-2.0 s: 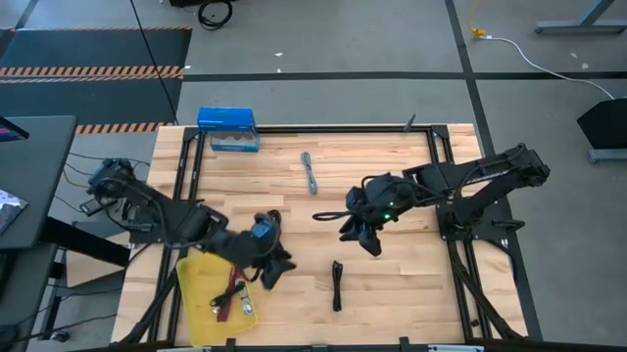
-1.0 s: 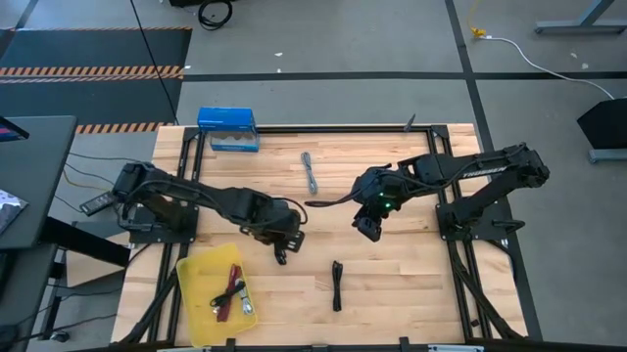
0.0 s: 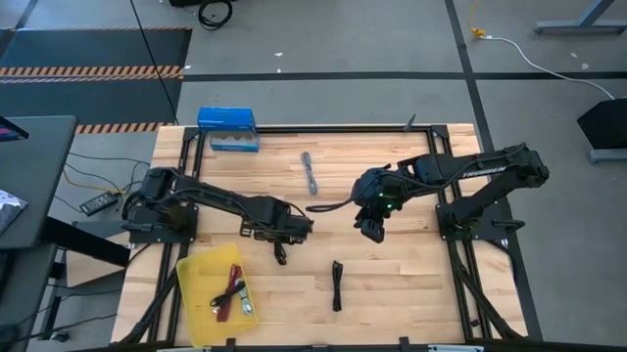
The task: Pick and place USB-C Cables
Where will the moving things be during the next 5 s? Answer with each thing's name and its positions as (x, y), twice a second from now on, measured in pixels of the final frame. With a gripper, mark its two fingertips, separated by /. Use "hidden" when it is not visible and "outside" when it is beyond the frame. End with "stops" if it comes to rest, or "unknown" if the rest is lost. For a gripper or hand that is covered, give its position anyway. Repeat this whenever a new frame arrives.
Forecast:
black cable bundle with red strap: (277, 238) (280, 239) (286, 235) (292, 229) (299, 223) (245, 266) (220, 279) (203, 288) (195, 294) (198, 296) (204, 300)
robot's left gripper: (270, 236)/(281, 237) (275, 246)/(286, 246) (290, 255)/(293, 255) (309, 248)/(309, 248) (295, 235)/(296, 235) (236, 274)/(237, 274) (209, 283)/(209, 285) (192, 290)/(192, 291) (187, 294)/(186, 295) (185, 286)/(182, 288) (190, 287)/(182, 296)
robot's right gripper: (355, 228)/(357, 221) (361, 230)/(362, 223) (363, 232)/(364, 225) (368, 233)/(369, 226) (365, 226)/(367, 219) stops

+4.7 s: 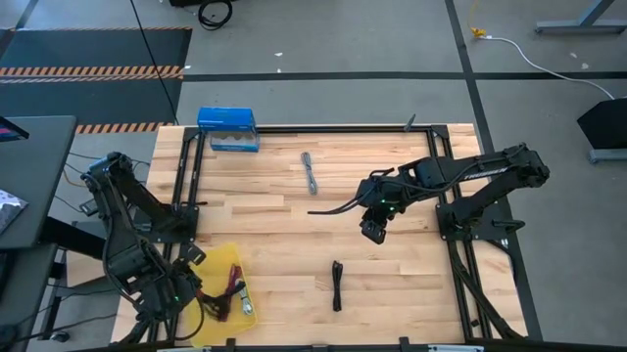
robot's left gripper: (186, 284)/(181, 290) (199, 288)/(195, 299) (255, 246)/(262, 250) (289, 234)/(295, 238) (294, 215)/(302, 218) (302, 209)/(309, 211) (317, 233)/(324, 236) (344, 254)/(349, 255) (337, 274)/(344, 275) (322, 268)/(330, 270) (332, 269)/(340, 270)
robot's right gripper: (361, 227)/(363, 220) (360, 227)/(362, 220) (341, 219)/(344, 213) (353, 244)/(353, 237) (359, 249)/(364, 245) (357, 260)/(363, 259) (366, 257)/(372, 254) (383, 225)/(388, 223) (381, 226)/(386, 224) (378, 231)/(384, 230) (379, 235)/(384, 233)

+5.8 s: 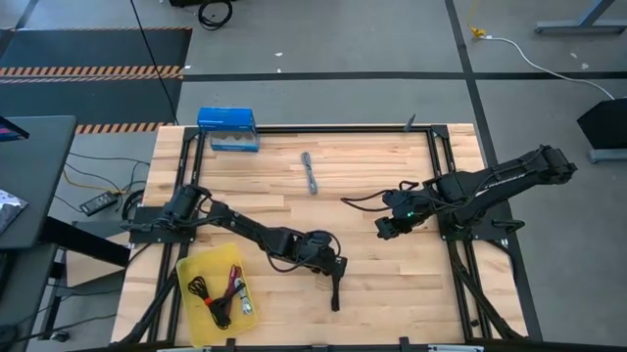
black cable bundle: (336, 286) (338, 282) (337, 273) (336, 266) (336, 266) (336, 266) (338, 263) (306, 273) (253, 278) (233, 281) (222, 284)
robot's left gripper: (335, 268)/(336, 268) (338, 278)/(338, 278) (314, 268)/(314, 268) (325, 251)/(329, 258) (329, 257)/(325, 274) (330, 247)/(322, 260) (326, 255)/(324, 259) (299, 265)/(297, 270) (230, 272)/(229, 277) (206, 288)/(211, 291) (203, 299)/(208, 301)
robot's right gripper: (378, 237)/(383, 235) (378, 237)/(382, 235) (378, 237)/(382, 234) (376, 236)/(381, 233) (376, 238)/(381, 236) (375, 240)/(380, 238) (375, 240)/(380, 238) (374, 239)/(379, 236) (364, 230)/(368, 228) (364, 228)/(367, 226) (367, 235)/(370, 232)

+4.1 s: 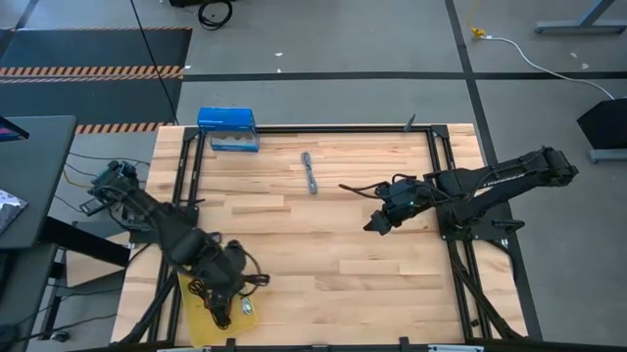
black cable bundle: (242, 279) (231, 281) (219, 283) (211, 285) stops
robot's left gripper: (223, 275)/(224, 280) (201, 293)/(206, 296) (200, 298)/(205, 301) (193, 286)/(201, 290) (195, 283)/(211, 290) (252, 256)/(267, 261) (283, 194)/(293, 195) (301, 174)/(313, 173) (311, 182)/(324, 180) (303, 184)/(316, 182) (305, 186)/(318, 184)
robot's right gripper: (364, 230)/(368, 227) (364, 229)/(367, 227) (367, 237)/(370, 234) (368, 237)/(370, 234) (366, 236)/(368, 233) (342, 216)/(345, 214) (339, 206)/(339, 203) (350, 189)/(349, 186) (352, 180)/(353, 177) (352, 180)/(354, 177) (354, 186)/(356, 184)

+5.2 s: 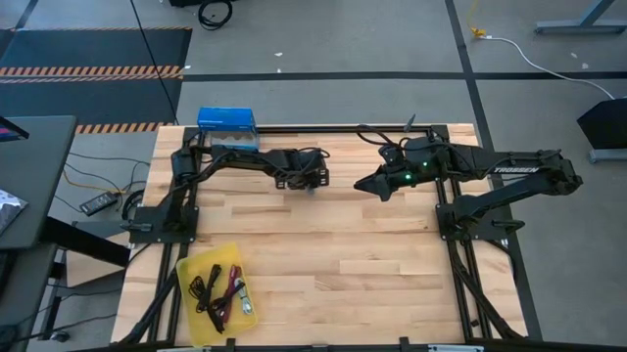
gray cable bundle: (310, 173) (313, 180) (275, 218) (236, 255) (222, 280) (211, 302) (208, 309) stops
robot's left gripper: (307, 187)/(315, 186) (316, 193)/(317, 193) (286, 225)/(287, 225) (231, 273)/(233, 273) (202, 305)/(204, 305) (203, 316)/(207, 317) (205, 312)/(221, 318) (298, 278)/(309, 283) (357, 200)/(359, 208) (343, 184)/(343, 184) (301, 186)/(301, 186)
robot's right gripper: (354, 186)/(356, 184) (354, 188)/(356, 184) (355, 193)/(356, 188) (360, 206)/(359, 201) (360, 207)/(360, 202) (357, 199)/(358, 196) (360, 209)/(361, 206) (362, 218)/(359, 212) (383, 187)/(378, 180) (371, 177)/(370, 175) (362, 173)/(362, 173)

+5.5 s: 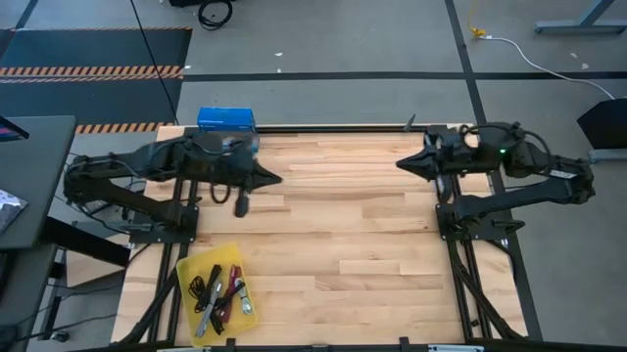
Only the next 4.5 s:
robot's left gripper: (283, 181)/(283, 181) (247, 167)/(247, 167) (245, 181)/(246, 181) (197, 234)/(197, 235) (204, 241)/(208, 250) (205, 259)/(209, 271) (207, 258)/(211, 269) (209, 257)/(214, 267) (212, 255)/(218, 265) (224, 258)/(226, 262)
robot's right gripper: (395, 165)/(395, 165) (419, 155)/(419, 155) (364, 179)/(364, 179) (340, 194)/(340, 193) (357, 179)/(357, 179) (383, 158)/(381, 155) (382, 157)/(379, 153) (380, 153)/(378, 150) stops

